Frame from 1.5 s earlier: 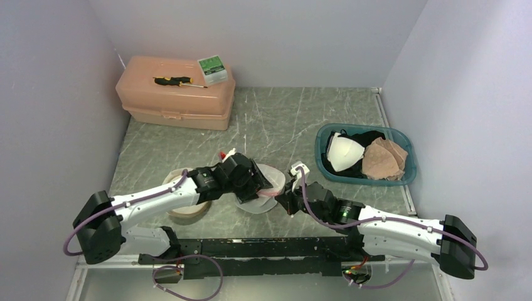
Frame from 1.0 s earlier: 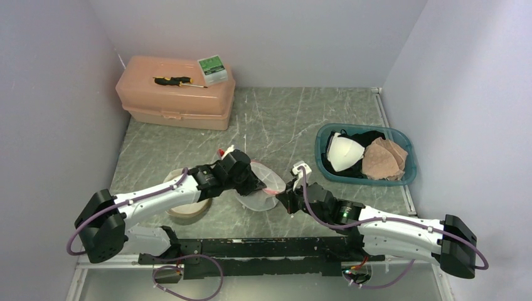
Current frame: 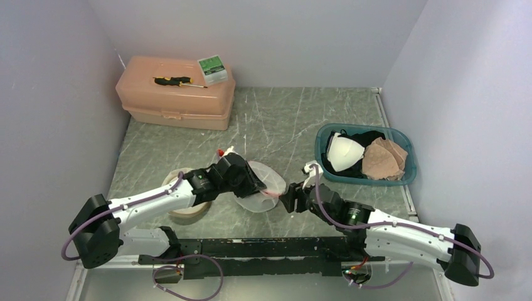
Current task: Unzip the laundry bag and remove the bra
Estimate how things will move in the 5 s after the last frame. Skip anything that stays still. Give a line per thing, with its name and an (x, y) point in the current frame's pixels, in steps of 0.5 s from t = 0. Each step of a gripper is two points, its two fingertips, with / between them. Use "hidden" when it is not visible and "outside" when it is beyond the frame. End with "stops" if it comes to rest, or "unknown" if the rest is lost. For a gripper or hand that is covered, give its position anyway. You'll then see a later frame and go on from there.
robot's left gripper: (260, 189)/(265, 186) (240, 190)/(254, 185) (224, 181)/(241, 176) (230, 178)/(235, 177) (229, 187)/(229, 187) (246, 184)/(246, 184) (249, 181)/(249, 181) (248, 183)/(248, 183) (247, 168)/(247, 168) (244, 163)/(244, 163) (227, 189)/(240, 186)
robot's right gripper: (280, 196)/(292, 190) (278, 189)/(292, 181) (264, 187)/(277, 178) (262, 185)/(275, 176) (247, 184)/(260, 173) (245, 188)/(259, 176) (258, 182)/(265, 177) (267, 177)/(267, 176) (275, 160)/(275, 160) (277, 151)/(277, 151) (290, 180)/(290, 180)

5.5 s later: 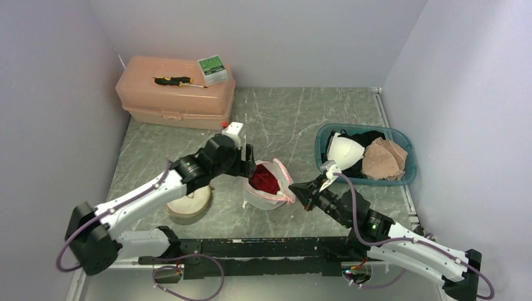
white mesh laundry bag with pink zipper: (269, 185) (271, 184) (278, 184) (278, 190) (275, 190) (272, 190) (270, 189) (278, 189) (282, 192) stops
red bra: (263, 180) (263, 180) (261, 181) (257, 180) (254, 181) (252, 183) (252, 183) (261, 182) (264, 183) (262, 182) (259, 184)
robot's left gripper: (236, 162)/(255, 166) (247, 173)/(248, 174) (245, 175)/(245, 175) (241, 176)/(241, 176) (237, 177)/(237, 177) (233, 182)/(233, 182) (233, 182)/(233, 182) (244, 163)/(244, 163) (241, 181)/(241, 181) (245, 180)/(245, 180) (239, 189)/(239, 189)
robot's right gripper: (290, 185)/(290, 185) (297, 184)/(297, 183) (301, 182)/(315, 179) (302, 166)/(318, 162) (278, 191)/(291, 188) (273, 188)/(280, 187) (277, 178)/(278, 178) (291, 161)/(292, 161) (291, 184)/(300, 181) (267, 183)/(279, 175) (250, 190)/(264, 180)

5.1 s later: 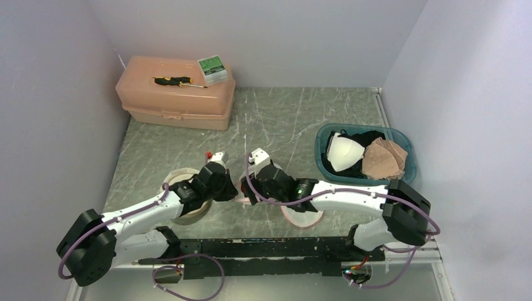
robot's right gripper: (246, 191)/(261, 180) (243, 197)/(259, 185) (252, 187)/(256, 185) (260, 184)/(262, 183) (266, 184)/(268, 183) (261, 187)/(269, 184) (257, 193)/(270, 186) (259, 193)/(274, 185) (256, 195)/(272, 186) (257, 195)/(268, 188) (266, 186)/(267, 186)

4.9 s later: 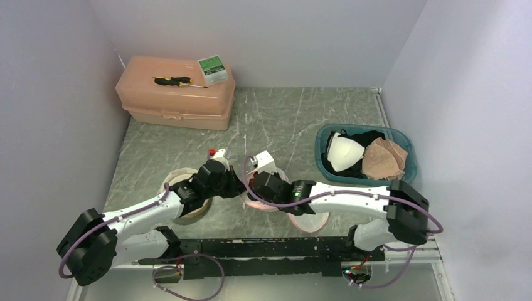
white mesh laundry bag with pink zipper: (283, 198) (280, 191) (278, 188) (281, 186) stops
red bra: (261, 185) (264, 185) (268, 180) (269, 171) (279, 160) (323, 149) (389, 139) (402, 139) (383, 147) (381, 150) (381, 152)
navy bra: (259, 194) (259, 194) (260, 192) (261, 187) (263, 184) stops
robot's left gripper: (246, 188)/(246, 188) (247, 185)/(247, 185) (248, 183)/(248, 183) (247, 184)/(247, 184) (247, 183)/(247, 183) (241, 182)/(254, 181) (232, 176)/(250, 173) (225, 180)/(244, 171) (223, 186)/(241, 177) (224, 188)/(242, 180) (223, 182)/(242, 176)
robot's right gripper: (265, 187)/(266, 187) (269, 186)/(269, 186) (273, 177)/(274, 177) (272, 174)/(272, 174) (278, 166)/(279, 165) (317, 139)/(318, 139) (371, 132)/(372, 132) (385, 133)/(385, 134) (375, 143)/(376, 143) (363, 135)/(382, 144) (347, 113)/(364, 125)

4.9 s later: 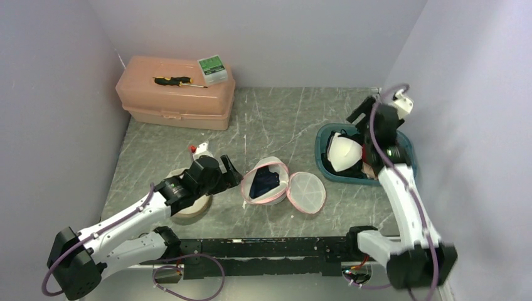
white mesh laundry bag with pink zipper: (282, 185) (282, 185) (282, 185) (281, 186) (277, 178) (273, 171) (278, 189) (279, 191) stops
navy bra: (264, 182) (264, 182) (264, 182) (264, 183) (264, 178) (263, 171) (263, 185) (262, 186) (261, 188) (260, 190) hidden
robot's left gripper: (223, 184)/(241, 176) (230, 182)/(248, 180) (235, 185)/(250, 185) (243, 180)/(251, 180) (250, 179)/(250, 179) (246, 161)/(246, 161) (240, 185)/(240, 185) (242, 194)/(242, 194) (237, 198)/(247, 196) (242, 203)/(244, 202) (241, 204)/(241, 204)
robot's right gripper: (355, 111)/(373, 124) (271, 162)/(284, 156) (276, 180)/(293, 176) (280, 181)/(294, 180) (285, 176)/(286, 176) (286, 165)/(287, 164) (286, 192)/(297, 188) (262, 188)/(267, 185) (259, 200)/(264, 196) (257, 205)/(266, 197) (246, 199)/(259, 187)

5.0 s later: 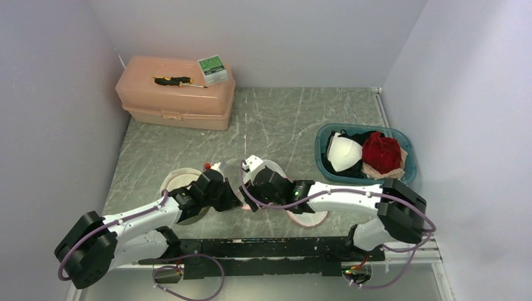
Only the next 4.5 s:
robot's right gripper: (246, 200)/(259, 188) (250, 195)/(258, 188) (257, 186)/(260, 184) (252, 195)/(262, 187) (254, 192)/(260, 188) (258, 185)/(258, 185) (265, 183)/(265, 182) (257, 196)/(262, 191) (252, 205)/(262, 196) (250, 206)/(263, 194)

